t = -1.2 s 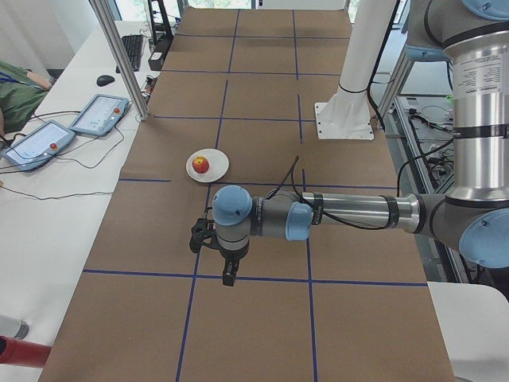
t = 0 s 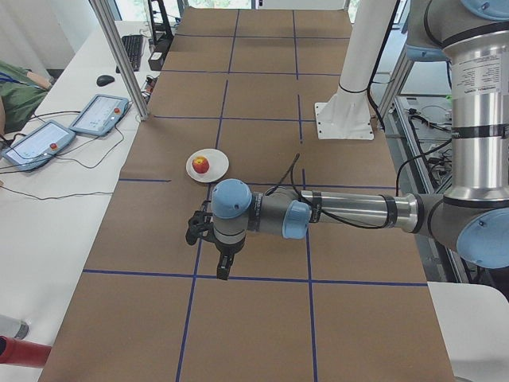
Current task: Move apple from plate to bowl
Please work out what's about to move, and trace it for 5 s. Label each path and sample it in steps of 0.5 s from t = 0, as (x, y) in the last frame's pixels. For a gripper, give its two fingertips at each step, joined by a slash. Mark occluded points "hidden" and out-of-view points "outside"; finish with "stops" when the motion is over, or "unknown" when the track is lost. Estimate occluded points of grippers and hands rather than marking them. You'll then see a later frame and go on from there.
red and yellow apple: (200, 165) hidden hidden (200, 165) (200, 165) (200, 165) (198, 164) (194, 162) (207, 173) (228, 195) (236, 203)
black robot gripper: (222, 279)/(224, 270) (191, 214)/(193, 206) (189, 186)/(191, 179) (191, 170)/(192, 162) (195, 171)/(196, 162) (200, 173)/(201, 162) (200, 173)/(201, 161) (195, 172)/(197, 160) (207, 182)/(208, 170) (229, 206)/(230, 192) (238, 214)/(238, 200)

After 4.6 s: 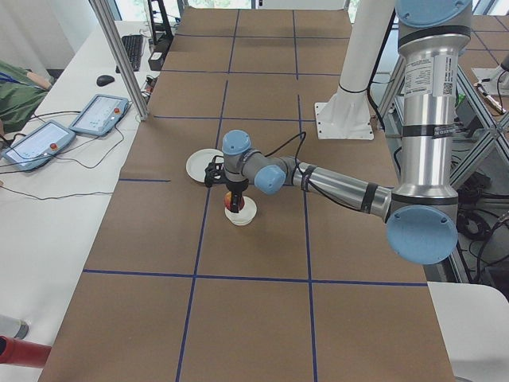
black robot gripper: (235, 213)/(235, 198) (239, 214)/(239, 201) (240, 216)/(241, 202) (239, 217)/(240, 203) (239, 218)/(240, 203) (229, 231)/(231, 217) (219, 245)/(220, 233) (208, 259)/(210, 248) (222, 274)/(223, 264) (239, 290)/(239, 279) (239, 293)/(240, 283)

